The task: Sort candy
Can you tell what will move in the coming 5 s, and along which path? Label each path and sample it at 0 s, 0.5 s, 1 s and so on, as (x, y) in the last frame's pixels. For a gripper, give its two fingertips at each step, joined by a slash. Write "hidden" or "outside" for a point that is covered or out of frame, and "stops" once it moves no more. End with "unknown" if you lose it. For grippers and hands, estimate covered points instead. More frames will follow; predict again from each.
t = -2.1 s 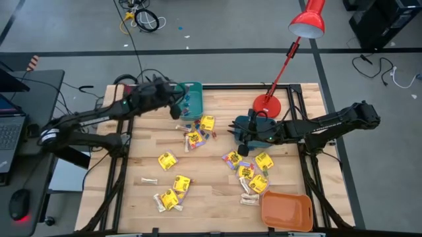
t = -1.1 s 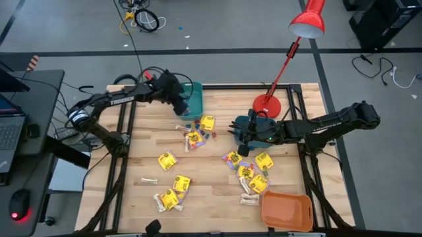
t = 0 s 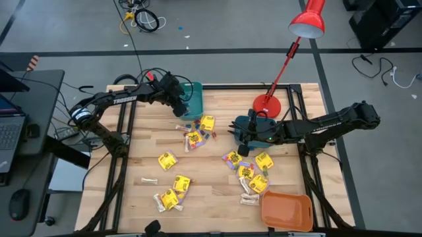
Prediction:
robot's left gripper: (180, 102)/(181, 103) (181, 98)/(183, 100) (187, 100)/(188, 103) (185, 128)/(185, 131) (179, 141)/(179, 144) (181, 142)/(181, 145) (173, 139)/(174, 142) (176, 141)/(176, 144) (175, 144)/(175, 146) stops
robot's right gripper: (228, 131)/(229, 127) (228, 131)/(229, 127) (226, 128)/(227, 125) (224, 130)/(225, 126) (222, 132)/(223, 128) (205, 135)/(206, 131) (198, 142)/(198, 138) (197, 171)/(196, 168) (193, 185)/(193, 181) (193, 185)/(192, 179) (196, 185)/(196, 178)

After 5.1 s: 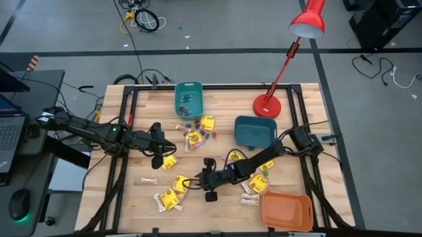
small red wrapped candy: (192, 181) (192, 181) (192, 181) (191, 181) (191, 180) (190, 179) (189, 178) (195, 135) (192, 100) (192, 97) (191, 102)
robot's left gripper: (175, 146)/(175, 149) (175, 145)/(175, 148) (175, 145)/(176, 148) (175, 145)/(175, 148) (175, 145)/(175, 148) (175, 145)/(175, 148) (175, 146)/(175, 148) (176, 142)/(176, 145) (177, 134)/(178, 137) (179, 130)/(180, 133) (169, 105)/(172, 107)
robot's right gripper: (196, 184)/(196, 178) (195, 183)/(195, 177) (194, 182)/(194, 176) (195, 184)/(195, 178) (196, 183)/(196, 178) (195, 181)/(195, 181) (200, 174)/(200, 174) (201, 131)/(201, 131) (202, 102)/(202, 102) (203, 99)/(203, 99) (201, 103)/(201, 103)

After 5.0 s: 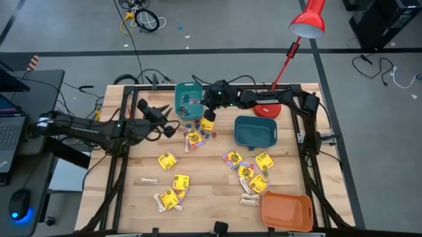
small red wrapped candy: (191, 102) (196, 111) (196, 113) (196, 113) (196, 113) (196, 113) (196, 113) (196, 113) (196, 113) (196, 113) hidden
small blue wrapped candy: (206, 136) (206, 136) (206, 136) (206, 136) (206, 136) hidden hidden hidden hidden (198, 124) (193, 124)
robot's left gripper: (169, 105)/(172, 107) (169, 101)/(172, 103) (179, 118)/(180, 121) (178, 112)/(179, 115) (180, 114)/(181, 116) (177, 111)/(178, 114) (181, 118)/(181, 121) (181, 118)/(181, 121) (180, 116)/(180, 119) (184, 125)/(184, 128) (188, 120)/(188, 123)
robot's right gripper: (201, 103)/(201, 103) (197, 106)/(197, 105) (204, 108)/(204, 104) (206, 127)/(206, 123) (205, 132)/(205, 126) (207, 137)/(206, 131) (209, 140)/(208, 135) (209, 140)/(208, 136) (210, 137)/(210, 137) (200, 124)/(200, 124) (193, 121)/(193, 121)

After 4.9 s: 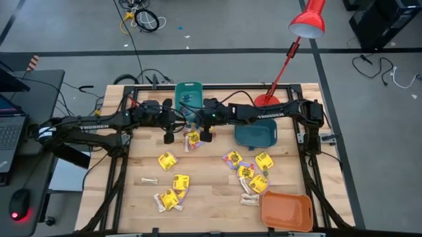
small blue wrapped candy: (193, 124) (193, 121) (193, 118) (193, 118) (193, 117) (192, 117) (191, 118) (188, 114) stops
robot's left gripper: (186, 121)/(187, 124) (187, 119)/(188, 123) (185, 115)/(186, 118) (187, 113)/(187, 117) (187, 113)/(188, 116) (187, 113)/(187, 115) (187, 114)/(187, 114) (184, 106)/(184, 106) (181, 102)/(181, 102) (183, 103)/(183, 103) (180, 106)/(180, 106)
robot's right gripper: (193, 121)/(193, 121) (194, 119)/(194, 119) (194, 116)/(194, 116) (193, 115)/(193, 115) (193, 115)/(193, 115) (193, 115)/(193, 115) (193, 115)/(193, 114) (200, 112)/(201, 109) (208, 109)/(209, 106) stops

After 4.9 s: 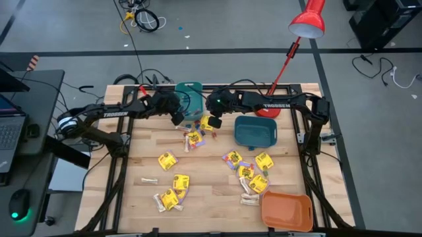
small red wrapped candy: (214, 136) hidden hidden hidden hidden hidden hidden hidden hidden (205, 129) (203, 128)
robot's left gripper: (180, 106)/(180, 106) (179, 105)/(181, 107) (187, 104)/(188, 106) (191, 103)/(192, 106) (191, 103)/(192, 105) (190, 103)/(191, 106) (190, 104)/(191, 106) (190, 104)/(191, 106) (194, 116)/(194, 119) (193, 123)/(192, 126) (195, 120)/(194, 125)
robot's right gripper: (208, 110)/(209, 107) (208, 110)/(209, 107) (211, 125)/(212, 122) (211, 134)/(211, 130) (211, 133)/(212, 127) (214, 137)/(215, 131) (214, 139)/(215, 134) (214, 140)/(215, 135) (214, 138)/(214, 137) (212, 132)/(212, 132) (202, 128)/(202, 128)

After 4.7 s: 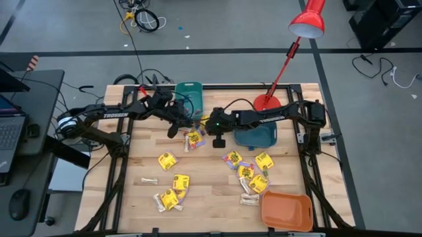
small red wrapped candy: (205, 129) (202, 127) (198, 124) (198, 125) (198, 125) (198, 121) (198, 116) (193, 109) (188, 103) stops
robot's left gripper: (193, 123)/(193, 126) (194, 120)/(194, 125) (195, 121)/(194, 126) (195, 120)/(195, 125) (195, 121)/(195, 124) (195, 121)/(195, 121) (192, 111)/(192, 111) (183, 98)/(183, 98) (181, 98)/(181, 98) (183, 103)/(183, 103) (181, 102)/(182, 103)
robot's right gripper: (208, 130)/(208, 129) (201, 128)/(201, 128) (199, 125)/(199, 125) (199, 125)/(199, 124) (199, 125)/(199, 125) (201, 123)/(201, 120) (212, 118)/(212, 114) (223, 111)/(224, 107) stops

